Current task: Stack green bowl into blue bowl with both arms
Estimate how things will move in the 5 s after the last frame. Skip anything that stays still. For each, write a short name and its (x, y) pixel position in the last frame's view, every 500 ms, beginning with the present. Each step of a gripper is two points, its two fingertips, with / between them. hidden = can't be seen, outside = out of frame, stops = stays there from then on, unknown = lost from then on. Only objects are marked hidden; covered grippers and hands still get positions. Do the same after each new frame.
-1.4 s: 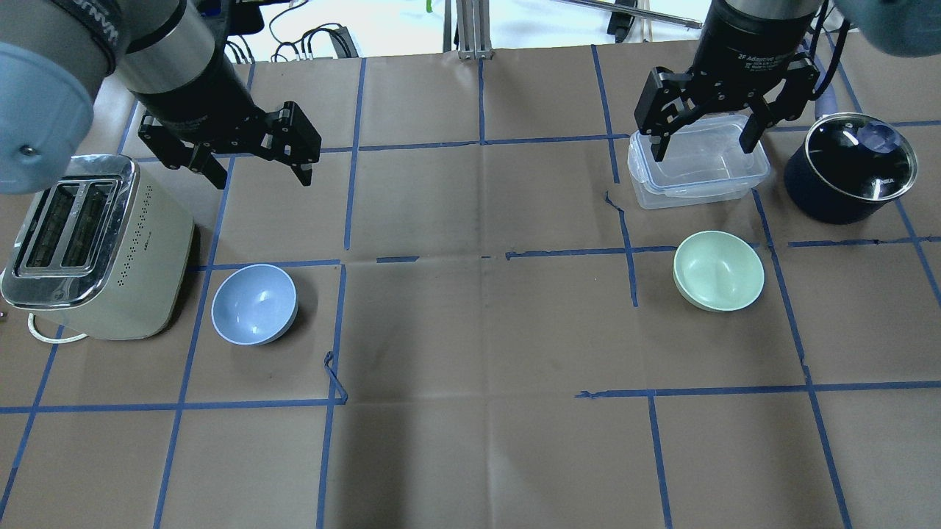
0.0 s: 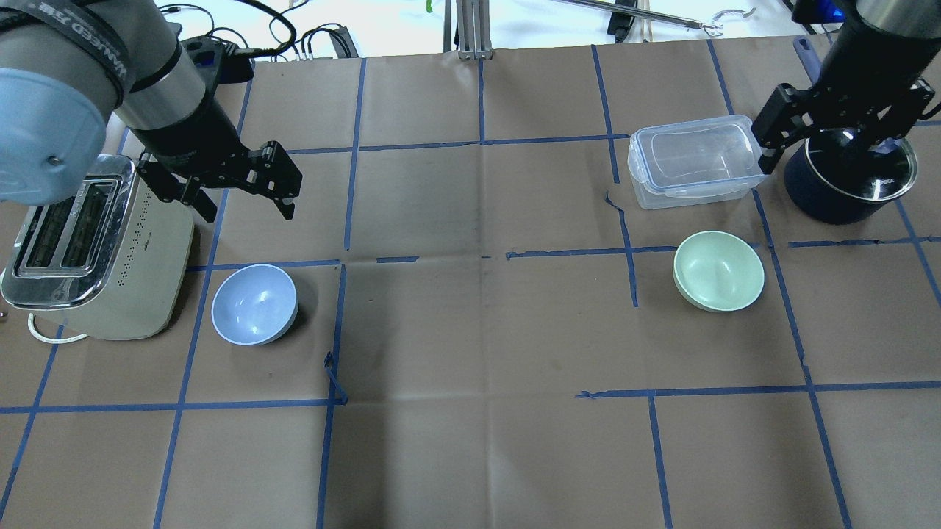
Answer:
blue bowl: (254, 304) (254, 304) (254, 304) (254, 304) (254, 303) (311, 266) (388, 240) (452, 242) (473, 250) stops
green bowl: (718, 270) (718, 270) (718, 270) (718, 270) (718, 270) (721, 276) (729, 268) (745, 234) (756, 203) (728, 196) (637, 192)
robot's left gripper: (216, 215)/(287, 212) (228, 260)/(289, 258) (254, 305)/(308, 303) (276, 311)/(314, 310) (295, 306)/(299, 306) (334, 262)/(336, 262) (455, 238)/(458, 239) (504, 251)/(506, 252) (497, 252)/(519, 255) (455, 214)/(511, 221) (353, 201)/(420, 208)
robot's right gripper: (764, 169)/(840, 165) (813, 200)/(882, 196) (782, 242)/(844, 238) (744, 278)/(801, 277) (737, 292)/(790, 293) (757, 291)/(765, 291) (767, 266)/(770, 266) (793, 224)/(796, 224) (796, 208)/(799, 208) (777, 204)/(780, 205) (679, 203)/(683, 203)

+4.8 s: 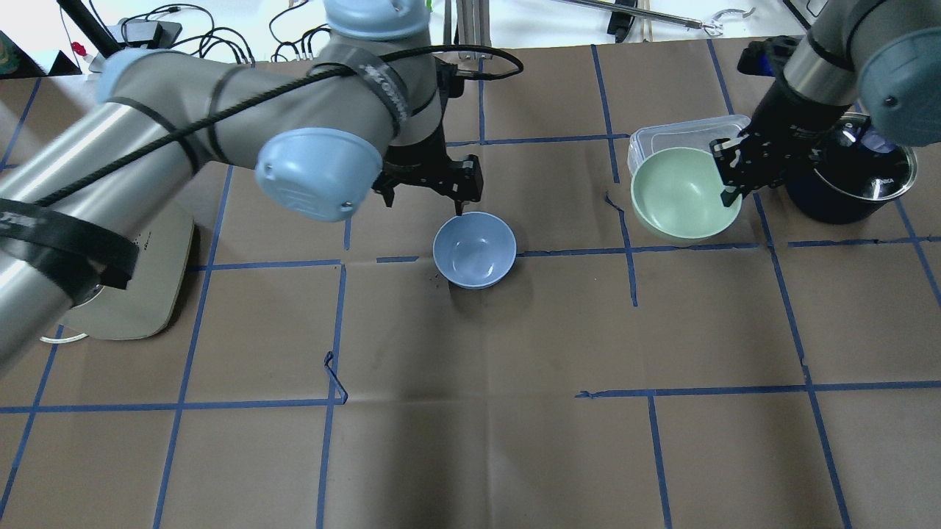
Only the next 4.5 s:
green bowl: (685, 194) (563, 195) (481, 212) (468, 228) (469, 233) (471, 238) stops
robot's left gripper: (393, 202)/(457, 209) (283, 206)/(357, 214) (244, 193)/(320, 197) (241, 192)/(318, 192) (241, 193)/(319, 192) (240, 192)/(317, 192) stops
robot's right gripper: (723, 202)/(726, 203) (594, 207)/(597, 208) (519, 225)/(522, 226) (507, 240)/(510, 241) (504, 244)/(513, 246) (494, 206)/(534, 216) (543, 161)/(609, 171) (638, 156)/(716, 159) (655, 154)/(736, 157) (648, 155)/(729, 158)

